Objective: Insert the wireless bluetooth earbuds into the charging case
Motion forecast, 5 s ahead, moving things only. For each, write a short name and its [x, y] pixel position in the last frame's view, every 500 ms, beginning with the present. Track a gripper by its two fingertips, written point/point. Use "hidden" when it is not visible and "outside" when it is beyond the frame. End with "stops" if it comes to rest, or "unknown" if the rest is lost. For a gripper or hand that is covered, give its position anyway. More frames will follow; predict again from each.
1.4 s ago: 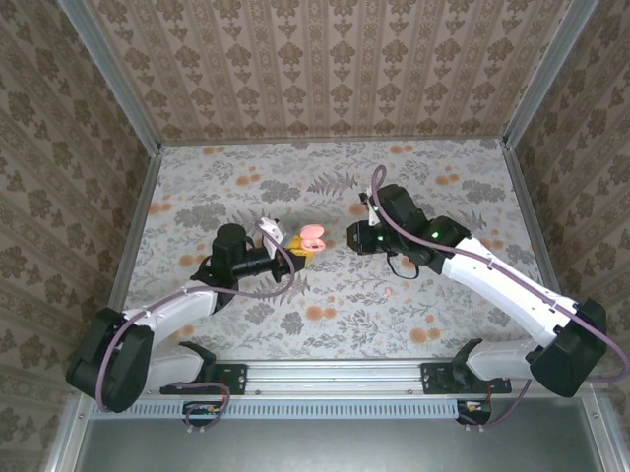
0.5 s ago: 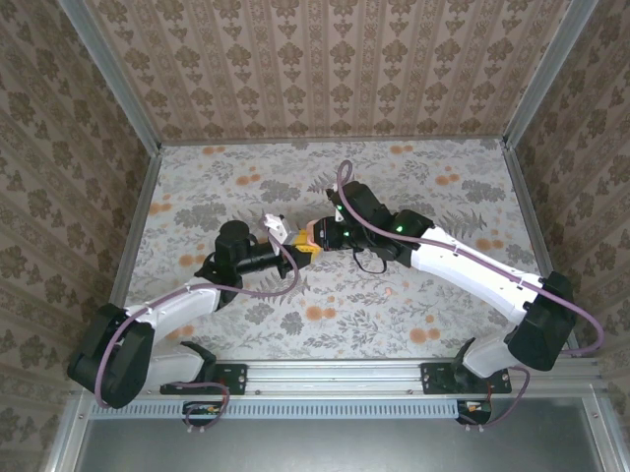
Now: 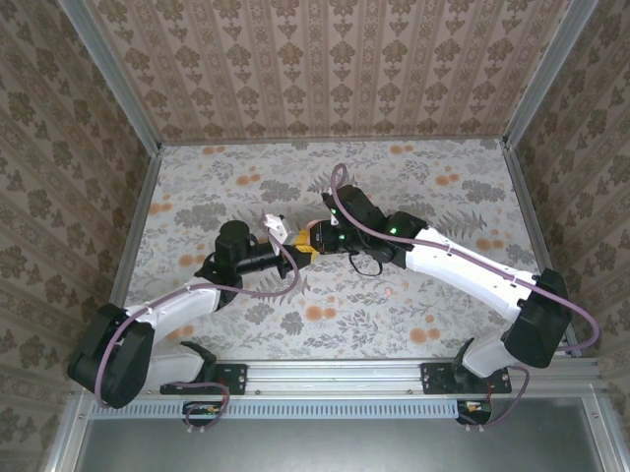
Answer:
pink charging case: [318, 234] hidden hidden hidden [320, 234] [323, 236] [325, 238] [325, 238] [324, 237] [325, 238] [335, 239]
pink earbud: hidden hidden hidden hidden [314, 240] [316, 242] [318, 244] [318, 244] [317, 243] [319, 244] [329, 244]
robot's left gripper: [314, 239]/[318, 248] [314, 239]/[318, 248] [314, 240]/[318, 248] [314, 240]/[318, 248] [315, 238]/[319, 247] [319, 240]/[322, 249] [319, 243]/[322, 252] [319, 243]/[322, 252] [318, 242]/[321, 251] [319, 244]/[322, 253] [330, 242]/[333, 252]
robot's right gripper: [313, 237]/[319, 237] [312, 236]/[318, 236] [309, 238]/[319, 237] [311, 233]/[323, 232] [370, 229]/[382, 232] [391, 276]/[402, 280] [386, 284]/[395, 287] [386, 287]/[394, 290] [385, 291]/[391, 292] [384, 265]/[389, 265] [366, 239]/[372, 238]

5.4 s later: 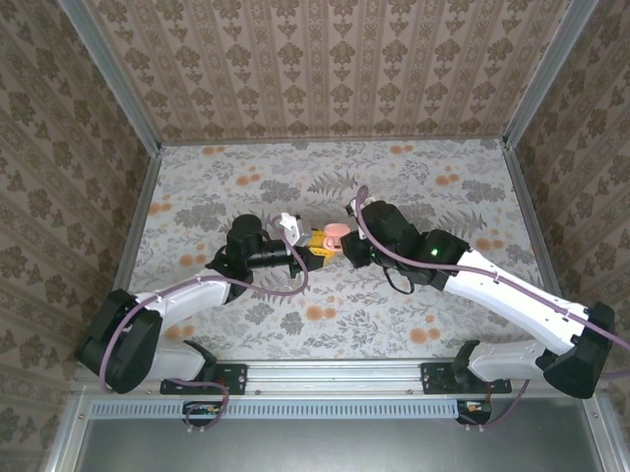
robot's right gripper: [346, 240]/[352, 238] [341, 239]/[346, 236] [343, 241]/[350, 238] [339, 239]/[346, 236] [340, 241]/[347, 237] [338, 242]/[347, 238] [336, 241]/[346, 237] [351, 220]/[363, 217] [337, 219]/[346, 220] [335, 230]/[346, 232] [341, 230]/[352, 237]

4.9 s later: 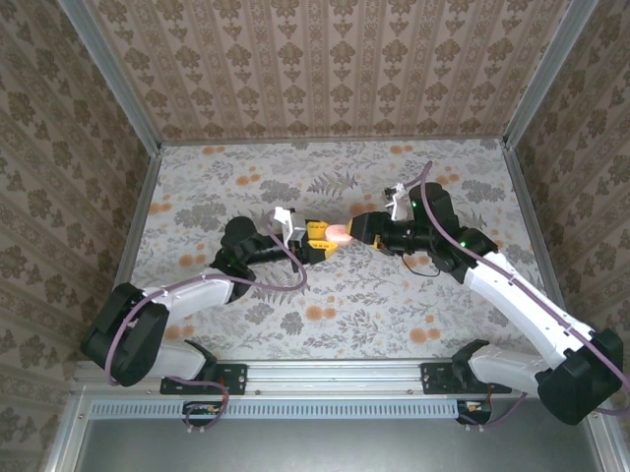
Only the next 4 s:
pink charging case: [339, 234] [332, 235] [323, 232] [322, 245] [325, 249] stops
robot's left gripper: [334, 234]/[336, 244] [329, 231]/[332, 240] [286, 218]/[310, 241] [227, 242]/[260, 252] [211, 246]/[246, 249] [197, 242]/[233, 245] [177, 237]/[212, 232] [194, 220]/[228, 220] [193, 220]/[226, 221]
robot's right gripper: [346, 230]/[358, 237] [332, 227]/[335, 232] [326, 229]/[330, 233] [319, 241]/[325, 244] [330, 237]/[346, 239] [403, 220]/[440, 221] [445, 225]/[480, 234] [428, 223]/[461, 226] [425, 218]/[459, 221]

